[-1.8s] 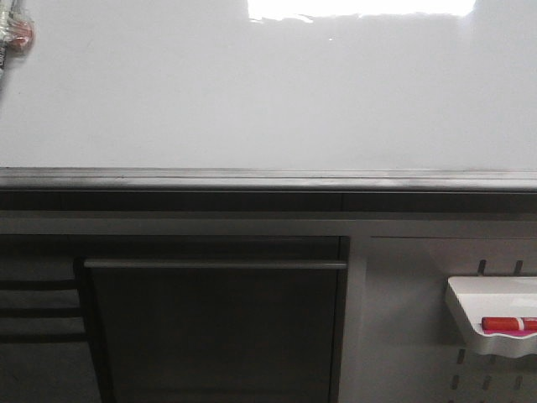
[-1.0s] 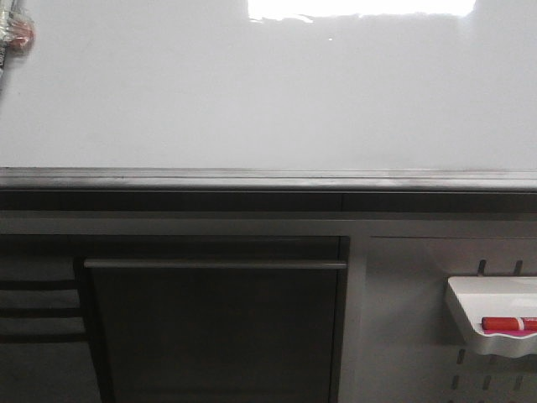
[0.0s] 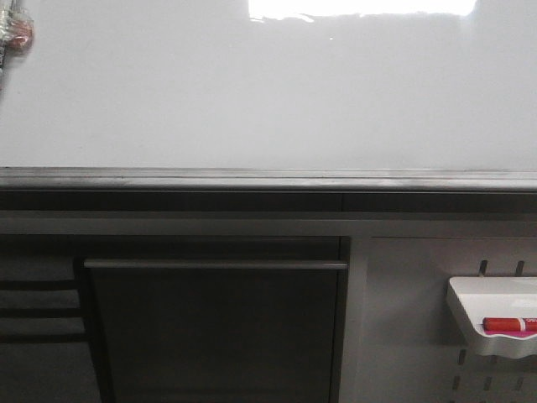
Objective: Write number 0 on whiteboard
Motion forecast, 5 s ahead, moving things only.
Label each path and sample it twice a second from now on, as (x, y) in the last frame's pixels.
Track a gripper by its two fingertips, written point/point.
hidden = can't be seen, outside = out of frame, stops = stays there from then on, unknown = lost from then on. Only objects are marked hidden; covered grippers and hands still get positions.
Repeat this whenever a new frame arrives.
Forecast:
whiteboard marker with taped red magnet: (4, 28) (4, 28) (4, 28) (4, 28) (4, 28) (4, 28) (10, 24) (23, 13) (36, 3) (185, 71) (226, 84)
left gripper: outside outside outside outside outside (30, 62)/(0, 59) (37, 61)/(6, 57) (46, 45)/(20, 39) (54, 28)/(34, 22) (141, 183)/(134, 120) (154, 227)/(158, 134)

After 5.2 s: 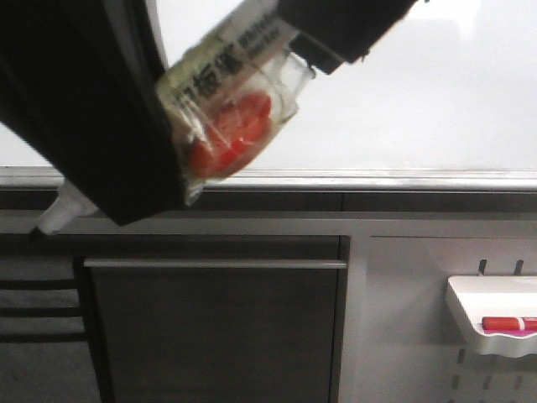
whiteboard marker with taped red magnet: (223, 65) (222, 67) (222, 65) (222, 66) (227, 67) (275, 20) (357, 0) (352, 0) (354, 46) (347, 104) (334, 41)
left gripper: (151, 212)/(156, 118) (149, 213)/(153, 119) (149, 210)/(153, 116) (151, 212)/(154, 118) (156, 210)/(159, 118) (172, 57)/(193, 8) outside outside outside outside outside
right gripper: (309, 32)/(314, 55) (309, 32)/(314, 55) (305, 35)/(310, 52) (307, 37)/(312, 54) (310, 35)/(315, 52) (368, 0)/(376, 10) outside outside (380, 37)/(399, 47) (374, 86)/(392, 94) (378, 48)/(396, 55)

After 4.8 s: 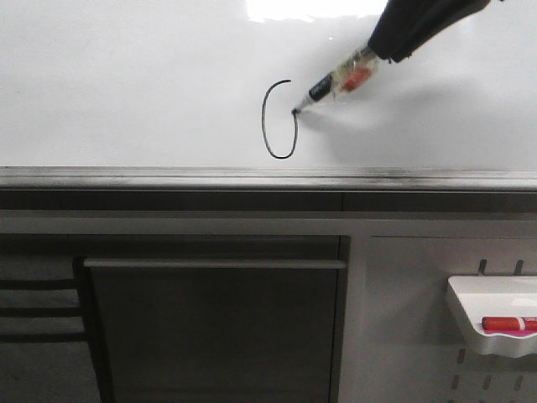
whiteboard marker with taped red magnet: (352, 69) (309, 0) (306, 4) (304, 8) (276, 2) (243, 0) (231, 0) (134, 0) (46, 17) (15, 41) (23, 46)
left gripper: outside outside outside (232, 67)/(228, 34) (224, 79)/(226, 27) (229, 71)/(215, 22) (232, 63)/(209, 19) (155, 33)/(135, 8) (76, 42)/(57, 41) (37, 81)/(18, 99) (47, 71)/(32, 96)

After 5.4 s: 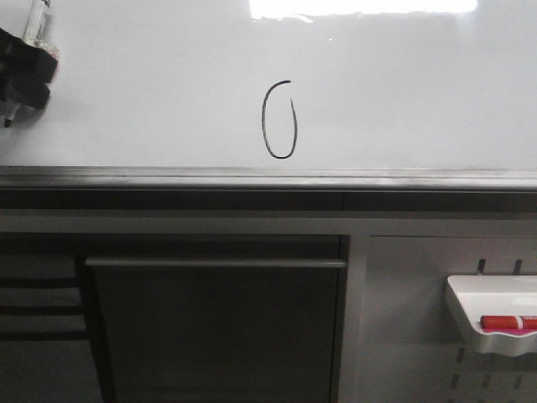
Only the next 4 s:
left gripper: (50, 67)/(39, 97) (12, 57)/(0, 67) outside outside outside outside outside outside outside

